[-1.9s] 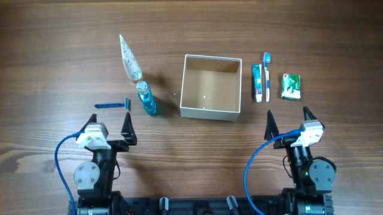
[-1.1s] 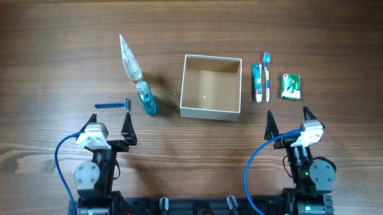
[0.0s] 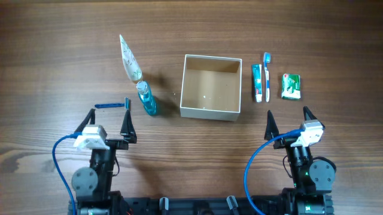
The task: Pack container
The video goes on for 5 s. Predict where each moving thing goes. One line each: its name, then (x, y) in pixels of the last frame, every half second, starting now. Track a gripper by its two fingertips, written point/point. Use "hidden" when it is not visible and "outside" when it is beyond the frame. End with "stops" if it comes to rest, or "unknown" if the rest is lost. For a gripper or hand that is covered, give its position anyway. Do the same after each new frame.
white patterned tube: (131, 61) (131, 61) (131, 61) (131, 61) (131, 61) (131, 61) (131, 61) (131, 61) (131, 61) (127, 63) (123, 38)
robot's left gripper: (94, 109)/(127, 110) (86, 100)/(124, 106) (75, 17)/(121, 36) (92, 4)/(128, 14) (103, 32)/(132, 29) (108, 56)/(137, 49) (106, 52)/(135, 46) (109, 56)/(138, 51) (114, 58)/(134, 55) (124, 56)/(125, 56) (120, 34)/(120, 33)

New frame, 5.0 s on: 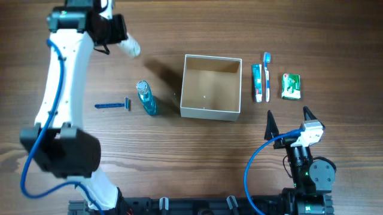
white patterned tube: (123, 38) (159, 29) (179, 50) (190, 60) (191, 57) (192, 58) (194, 60) stops
robot's left gripper: (120, 34)/(120, 33) (150, 20)/(150, 20) (181, 52)/(182, 52) (187, 55)/(188, 56) (191, 50)/(192, 50) (193, 54)/(194, 54) (190, 54)/(196, 56) (192, 48)/(199, 51) (190, 35)/(202, 41) (138, 17)/(169, 23) (97, 58)/(132, 49)

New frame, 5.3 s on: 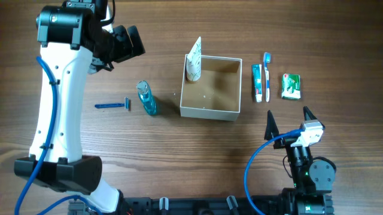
teal mouthwash bottle: (147, 99) (147, 99) (147, 99) (147, 99) (147, 99) (147, 99) (147, 99) (138, 69) (129, 39) (179, 40) (225, 52)
robot's left gripper: (108, 63)/(141, 51) (116, 78)/(148, 67) (121, 90)/(152, 84) (128, 100)/(158, 95) (131, 97)/(159, 93) (137, 96)/(153, 93) (141, 95)/(149, 94) (140, 75)/(148, 73) (121, 41)/(131, 38) (177, 44)/(189, 45) (216, 56)/(226, 57)

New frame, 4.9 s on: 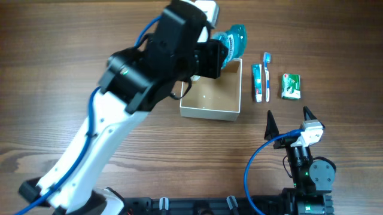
teal mouthwash bottle: (226, 47) (220, 68) (211, 71) (209, 72) (209, 74) (213, 76) (224, 81) stops
robot's left gripper: (215, 50)/(226, 52) (214, 72)/(223, 73) (204, 72)/(214, 73) (204, 72)/(212, 73) (204, 74)/(214, 75) (201, 71)/(214, 71) (202, 68)/(216, 68) (205, 68)/(218, 69) (225, 69)/(239, 72) (235, 64)/(250, 69) (237, 63)/(252, 73)

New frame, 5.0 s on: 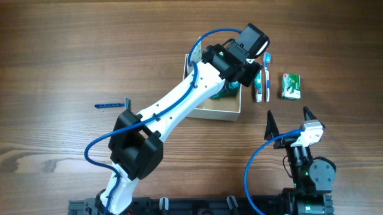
robot's left gripper: (237, 62)/(252, 72) (241, 56)/(252, 68) (241, 60)/(252, 71) (238, 64)/(249, 76) (239, 68)/(249, 79) (239, 69)/(247, 77) (239, 67)/(247, 77) (238, 67)/(244, 73) (239, 66)/(244, 72) (234, 61)/(240, 67) (230, 52)/(236, 58)

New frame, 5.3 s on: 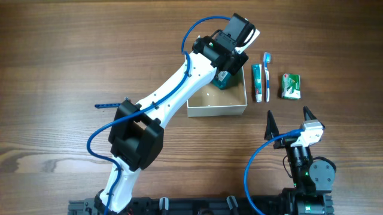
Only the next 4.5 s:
teal mouthwash bottle: (225, 72) (223, 73) (216, 70) (213, 67) stops
robot's left gripper: (230, 52)/(237, 57) (227, 56)/(233, 61) (222, 54)/(229, 59) (214, 49)/(222, 55) (214, 47)/(222, 54) (219, 34)/(230, 41) outside/(212, 6) (119, 48)/(143, 52) (93, 74)/(133, 63) (82, 107)/(91, 70)

